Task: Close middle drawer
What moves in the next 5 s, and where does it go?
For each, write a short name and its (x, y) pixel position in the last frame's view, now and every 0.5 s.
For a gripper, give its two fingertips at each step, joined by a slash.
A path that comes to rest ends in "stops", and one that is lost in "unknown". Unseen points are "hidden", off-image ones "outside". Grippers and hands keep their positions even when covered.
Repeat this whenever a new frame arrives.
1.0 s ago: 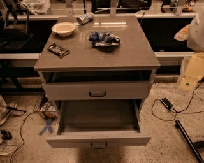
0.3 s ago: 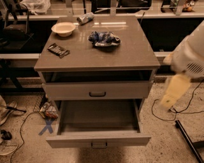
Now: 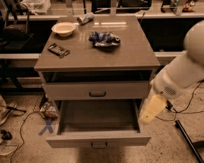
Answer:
gray drawer with black handle: (99, 124) (99, 124) (99, 124) (99, 124) (99, 124) (99, 120) (99, 117) (99, 117) (99, 117) (99, 115) (99, 111)
robot gripper: (140, 120)/(144, 124) (121, 139)/(124, 143) (118, 143)/(121, 147) (118, 156)/(120, 160) (117, 160)/(119, 162) (118, 153)/(121, 157) (120, 147)/(122, 151) (121, 145)/(123, 149) (122, 144)/(124, 147) (125, 133)/(127, 137) (126, 130)/(127, 134)

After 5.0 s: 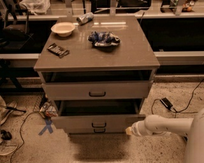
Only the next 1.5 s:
gray drawer with black handle: (99, 111) (99, 108) (99, 106) (99, 105)
robot gripper: (126, 130)/(127, 134) (122, 121)/(124, 124) (123, 119)/(124, 122) (124, 120)/(125, 124)

